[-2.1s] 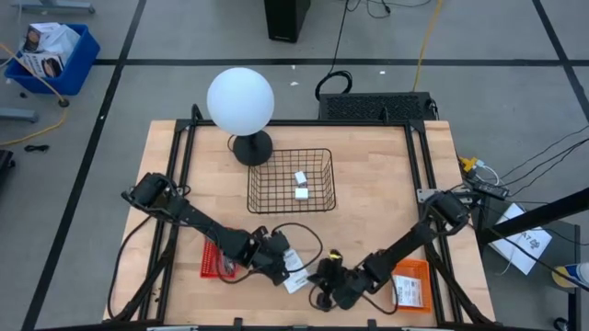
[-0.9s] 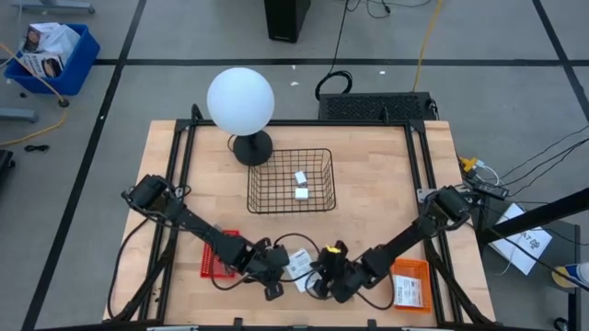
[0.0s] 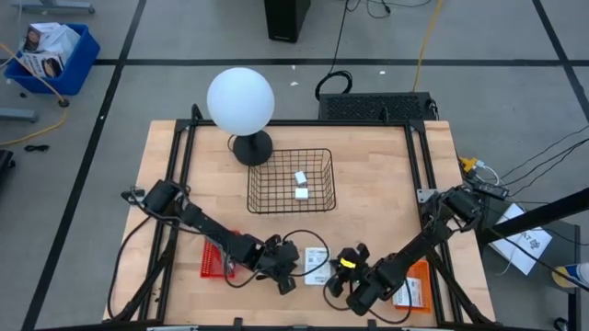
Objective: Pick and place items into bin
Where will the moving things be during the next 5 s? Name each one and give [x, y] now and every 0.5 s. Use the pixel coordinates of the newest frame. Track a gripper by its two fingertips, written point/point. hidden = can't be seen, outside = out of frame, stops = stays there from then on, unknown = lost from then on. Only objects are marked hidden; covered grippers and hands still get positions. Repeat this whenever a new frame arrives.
white retail package with green edge: [318, 266] [318, 252] [318, 246] [317, 252] [317, 267] [322, 274] [326, 271] [324, 271] [321, 270] [318, 270] [316, 269]
robot's left gripper: [295, 267]/[295, 267] [302, 266]/[302, 267] [305, 260]/[305, 260] [305, 241]/[305, 242] [301, 254]/[301, 254] [308, 274]/[308, 274] [315, 268]/[315, 269] [317, 267]/[317, 267] [321, 267]/[321, 267] [318, 268]/[318, 269] [311, 268]/[311, 268]
robot's right gripper: [328, 260]/[328, 260] [329, 262]/[329, 262] [328, 257]/[328, 257] [317, 249]/[317, 249] [321, 272]/[321, 272] [321, 279]/[321, 279] [335, 279]/[335, 279] [343, 277]/[343, 277] [341, 277]/[341, 277] [334, 271]/[334, 271] [336, 270]/[336, 270]

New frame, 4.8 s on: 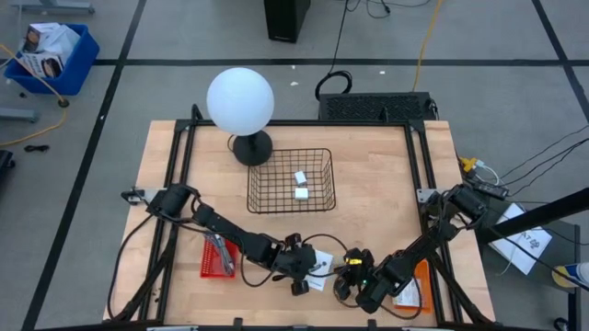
white retail package with green edge: [317, 269] [312, 268] [304, 266] [301, 265] [306, 267] [312, 270] [311, 269] [311, 268] [301, 269] [292, 270] [289, 274]
robot's left gripper: [312, 267]/[312, 267] [306, 265]/[306, 265] [296, 260]/[296, 260] [285, 254]/[285, 255] [292, 262]/[292, 262] [294, 260]/[294, 260] [302, 270]/[302, 270] [306, 269]/[306, 269] [289, 256]/[289, 256] [280, 259]/[280, 259] [285, 263]/[285, 263]
robot's right gripper: [336, 268]/[336, 268] [337, 270]/[337, 270] [334, 271]/[334, 271] [328, 270]/[328, 270] [313, 264]/[313, 264] [315, 271]/[315, 271] [329, 280]/[329, 280] [315, 275]/[315, 275] [319, 274]/[319, 274] [315, 274]/[315, 274] [299, 270]/[299, 270]

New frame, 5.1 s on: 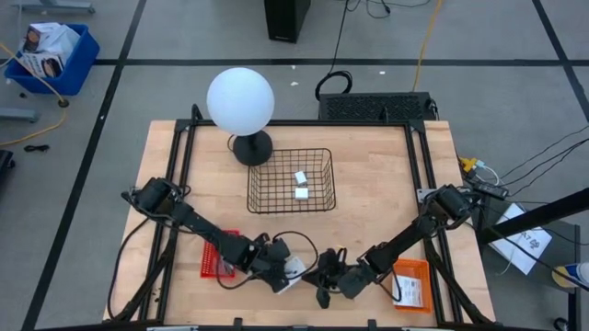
white retail package with green edge: [288, 275] [293, 273] [318, 275] [322, 274] [322, 274] [322, 274] [322, 274] [322, 274] [322, 274] [319, 275] [315, 278]
robot's left gripper: [286, 264]/[286, 264] [290, 265]/[290, 265] [298, 263]/[299, 263] [307, 274]/[307, 274] [330, 276]/[330, 276] [336, 304]/[336, 305] [290, 285]/[290, 286] [251, 241]/[251, 241] [302, 286]/[302, 286] stops
robot's right gripper: [300, 270]/[300, 270] [299, 260]/[299, 260] [308, 261]/[308, 261] [327, 272]/[327, 272] [338, 272]/[338, 272] [351, 264]/[351, 264] [344, 269]/[344, 269] [337, 271]/[337, 271] [336, 273]/[336, 273] [337, 274]/[337, 274] [323, 272]/[323, 272]

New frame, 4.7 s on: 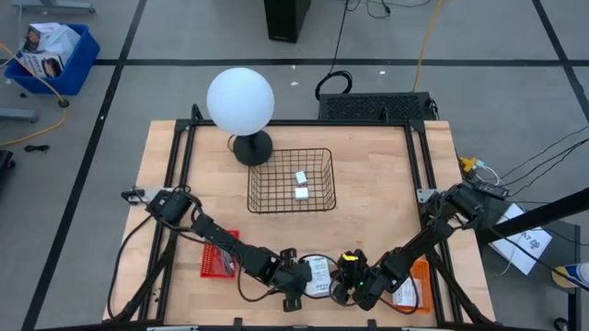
white retail package with green edge: [318, 276] [313, 280] [313, 279] [313, 278] [314, 277] [314, 277] [314, 277] [315, 277] [314, 277] [308, 276] [302, 275]
robot's left gripper: [305, 282]/[305, 282] [304, 282]/[304, 282] [307, 281]/[307, 281] [309, 279]/[309, 280] [310, 281]/[310, 281] [310, 281]/[311, 281] [310, 282]/[310, 282] [306, 282]/[306, 283] [297, 271]/[297, 271] [303, 268]/[303, 268] [296, 271]/[296, 272]

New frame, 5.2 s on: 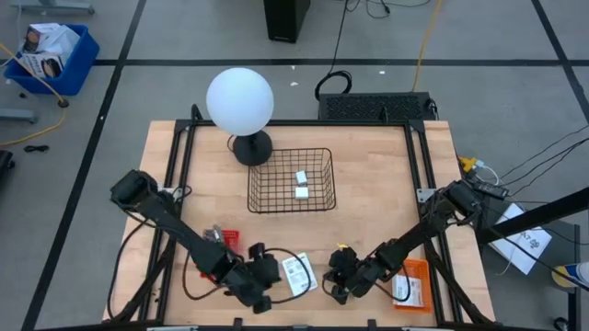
white retail package with green edge: [299, 274] [300, 274] [301, 275] [300, 279] [300, 274] [300, 272] [301, 273] [306, 274] [314, 275] stops
robot's left gripper: [282, 279]/[282, 279] [285, 282]/[285, 282] [291, 281]/[291, 281] [293, 281]/[293, 281] [300, 279]/[300, 279] [301, 279]/[302, 280] [301, 280]/[301, 281] [303, 281]/[303, 281] stops
robot's right gripper: [328, 275]/[328, 275] [320, 272]/[320, 272] [313, 277]/[313, 277] [311, 283]/[311, 283] [310, 275]/[310, 275] [310, 276]/[310, 276] [309, 280]/[309, 276] [314, 297]/[315, 282] [303, 301]/[306, 287] [306, 303]/[309, 289] [308, 305]/[310, 291]

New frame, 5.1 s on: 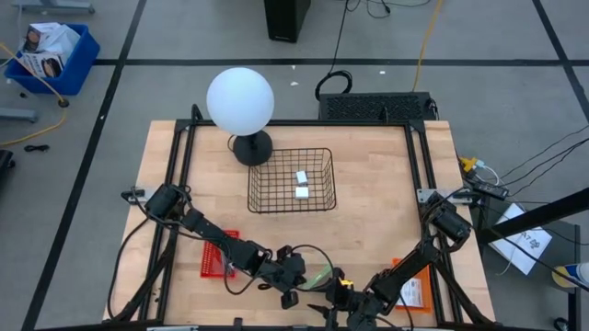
white retail package with green edge: [317, 277] [318, 277] [319, 277] [320, 277] [324, 275] [330, 273] [363, 274] [395, 284] [403, 293] [412, 287] [425, 272]
robot's left gripper: [306, 282]/[306, 283] [305, 281]/[306, 283] [302, 279]/[303, 281] [298, 267]/[298, 268] [296, 262]/[296, 265] [297, 263]/[297, 265] [298, 266]/[298, 269] stops
robot's right gripper: [307, 305]/[310, 291] [313, 316]/[314, 300] [320, 310]/[320, 294] [324, 291]/[322, 276] [321, 284]/[318, 270] [326, 274]/[325, 272] [372, 269]/[372, 268] [408, 277]/[409, 275] [410, 291]/[411, 289] [415, 286]/[415, 284] [427, 264]/[428, 264]

